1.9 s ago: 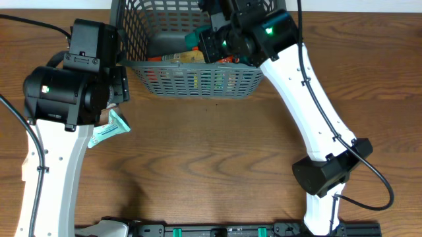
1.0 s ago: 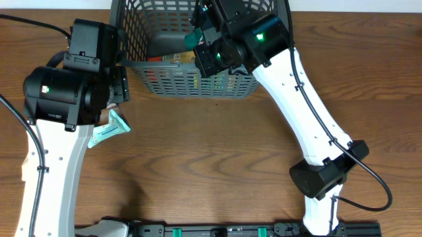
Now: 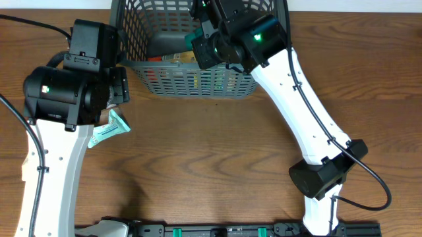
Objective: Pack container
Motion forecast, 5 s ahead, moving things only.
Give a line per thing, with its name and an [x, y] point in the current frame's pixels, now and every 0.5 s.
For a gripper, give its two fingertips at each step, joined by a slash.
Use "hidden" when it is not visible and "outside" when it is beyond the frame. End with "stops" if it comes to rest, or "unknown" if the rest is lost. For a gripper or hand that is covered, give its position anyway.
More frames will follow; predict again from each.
grey plastic basket: [198, 41] [198, 42] [198, 44] [198, 47] [198, 50] stops
dark green bag: [221, 46] [220, 47] [220, 50] [222, 54] [223, 57] stops
orange spaghetti packet: [196, 59] [195, 61] [195, 64] [196, 68] stops
robot's left gripper: [72, 84]/[111, 82] [72, 84]/[111, 82] [72, 84]/[111, 83] [72, 84]/[111, 83] [72, 84]/[111, 83] [62, 86]/[101, 82] [16, 101]/[57, 86] [13, 92]/[59, 74] [24, 52]/[67, 37] [61, 71]/[91, 59] [80, 87]/[107, 77]
robot's right gripper: [201, 51]/[201, 51] [202, 57]/[202, 57] [199, 67]/[199, 67] [195, 72]/[195, 72] [201, 72]/[201, 72] [202, 74]/[202, 74] [202, 73]/[203, 73] [211, 30]/[246, 16] outside outside/[376, 1] [331, 1]/[375, 2]

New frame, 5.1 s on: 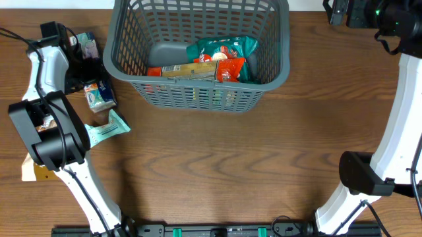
blue tissue multipack: [94, 72] [94, 72] [93, 76] [70, 47] [73, 36] [163, 7] [202, 19] [195, 38] [189, 45] stops
robot's left gripper: [81, 88]/[108, 78] [83, 83]/[110, 75] [93, 86]/[103, 82] [66, 56]/[78, 51] [67, 28]/[85, 30] outside [184, 18]/[188, 30] [175, 14]/[188, 46] outside/[175, 28] [44, 64]/[94, 57] [74, 129]/[70, 91]
robot's right gripper: [330, 1]/[375, 2] [329, 8]/[373, 10] [328, 13]/[372, 14] [328, 14]/[372, 14] [327, 21]/[371, 19] [326, 25]/[370, 23] [325, 31]/[369, 29] stops

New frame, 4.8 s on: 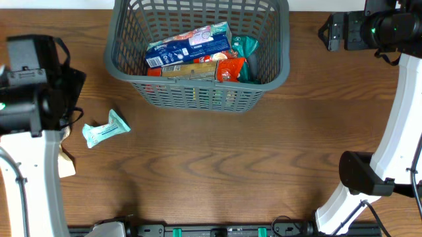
small mint wipes packet: [106, 130] [106, 130] [106, 130] [106, 130] [106, 130] [106, 130] [107, 131] [107, 130] [102, 122] [81, 79] [116, 28]
robot's left gripper: [54, 121]/[68, 82] [88, 130]/[77, 97] [110, 124]/[98, 96] [113, 129]/[101, 103] [112, 141]/[100, 115] [108, 141]/[98, 114] [112, 136]/[105, 116] [111, 130]/[110, 126] [108, 122]/[108, 120] [76, 75]/[78, 73] [118, 29]/[120, 30]

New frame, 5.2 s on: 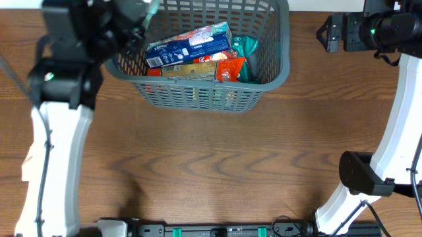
small mint wipes packet: [146, 11] [166, 30] [165, 41] [163, 52] [162, 62] [161, 67] stops
beige and brown pouch: [49, 145] [49, 145] [49, 145] [49, 145] [49, 145] [49, 145] [49, 145] [49, 145] [50, 145] [52, 145] [57, 127]
robot's left gripper: [143, 8]/[145, 10] [167, 22]/[168, 24] [166, 33]/[170, 39] [157, 29]/[177, 54] outside/[154, 22] outside/[37, 80] [2, 118]/[44, 112] [26, 139]/[62, 135] [39, 142]/[71, 140] [49, 142]/[60, 141] [61, 139]/[67, 137]

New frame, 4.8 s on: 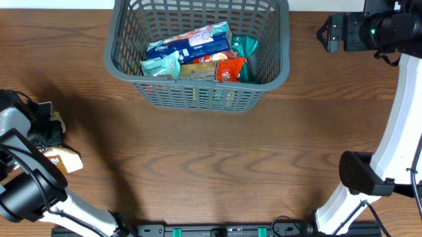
beige and brown pouch: [55, 144] [60, 101] [112, 61] [158, 42] [173, 49] [176, 51] [176, 55] stops
robot's left gripper: [54, 142]/[60, 141] [58, 105]/[65, 103] [108, 25]/[116, 28] [160, 15]/[165, 22] [172, 35]/[180, 49] [157, 20]/[177, 47] [99, 1]/[139, 29] [84, 30]/[129, 51] [94, 84]/[135, 99] [98, 118]/[137, 129] [97, 120]/[137, 130]
robot's right gripper: [323, 33]/[367, 31] [323, 32]/[367, 30] [359, 21]/[404, 27] [370, 25]/[412, 35] [367, 30]/[409, 40] [365, 6]/[408, 13] outside [341, 35]/[384, 39] [342, 70]/[388, 75] [291, 118]/[329, 113] [286, 147]/[320, 142]

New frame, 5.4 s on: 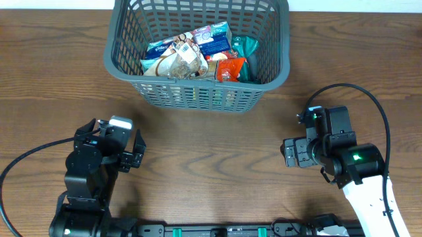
robot's left gripper: [97, 120]/[137, 130] [97, 120]/[137, 130] [97, 120]/[137, 130] [97, 120]/[137, 130] [97, 120]/[137, 130] [97, 120]/[137, 130] [97, 120]/[137, 130] [97, 120]/[137, 130] [105, 128]/[145, 137] [110, 124]/[149, 130] [106, 132]/[143, 133]
robot's right gripper: [286, 148]/[320, 142] [286, 148]/[320, 142] [294, 143]/[332, 138] [296, 135]/[335, 131] [288, 137]/[325, 130] stops

